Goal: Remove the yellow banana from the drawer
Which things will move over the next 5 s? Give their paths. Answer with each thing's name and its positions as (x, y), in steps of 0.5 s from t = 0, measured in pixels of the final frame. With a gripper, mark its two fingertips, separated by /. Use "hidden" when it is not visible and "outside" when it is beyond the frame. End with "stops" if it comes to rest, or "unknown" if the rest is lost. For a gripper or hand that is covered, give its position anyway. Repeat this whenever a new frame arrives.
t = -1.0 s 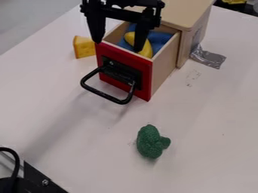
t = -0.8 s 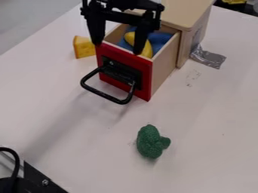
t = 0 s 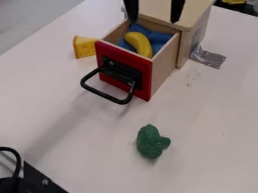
yellow banana: (140, 44) (140, 44) (140, 44) (140, 44) (140, 44) (140, 45) (140, 46) (140, 47) (141, 42) (144, 30) (147, 17)
black robot gripper: (133, 23)/(174, 23) (127, 27)/(163, 29) (118, 37)/(151, 39) (110, 43)/(142, 45) (107, 43)/(139, 46) (110, 45)/(141, 48) (117, 50)/(145, 53) (123, 55)/(150, 58) (129, 52)/(154, 54) (135, 37)/(158, 38) (140, 23)/(162, 22)

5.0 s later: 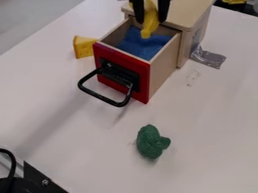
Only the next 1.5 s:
yellow banana: (147, 17) (157, 16) (170, 24) (189, 44)
black robot gripper: (140, 23)/(162, 22) (148, 21)/(170, 22) (160, 29)/(183, 31) (179, 49)/(201, 53)

